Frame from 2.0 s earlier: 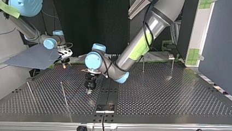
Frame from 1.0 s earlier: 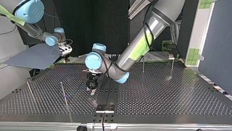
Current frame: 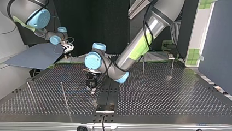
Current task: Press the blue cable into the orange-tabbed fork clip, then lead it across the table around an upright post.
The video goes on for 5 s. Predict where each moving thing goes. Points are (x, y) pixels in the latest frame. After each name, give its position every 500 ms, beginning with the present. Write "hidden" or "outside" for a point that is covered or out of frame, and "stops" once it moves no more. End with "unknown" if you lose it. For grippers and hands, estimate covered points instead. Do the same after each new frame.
robot's left gripper: (91, 91) (90, 91) (91, 88) (93, 90) (91, 88) (78, 85) (71, 84) (60, 82) (62, 85) (66, 80) (68, 79)

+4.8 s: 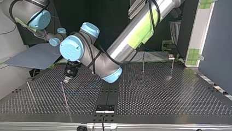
robot's left gripper: (68, 79) (68, 79) (71, 80) (77, 83) (79, 83) (78, 83) (78, 82) (77, 82) (77, 82) (78, 84) (76, 86)

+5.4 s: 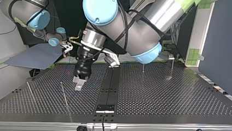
robot's left gripper: (77, 85) (82, 83) (87, 75) (92, 68) (97, 60) (103, 52) (109, 43) (115, 35) stops

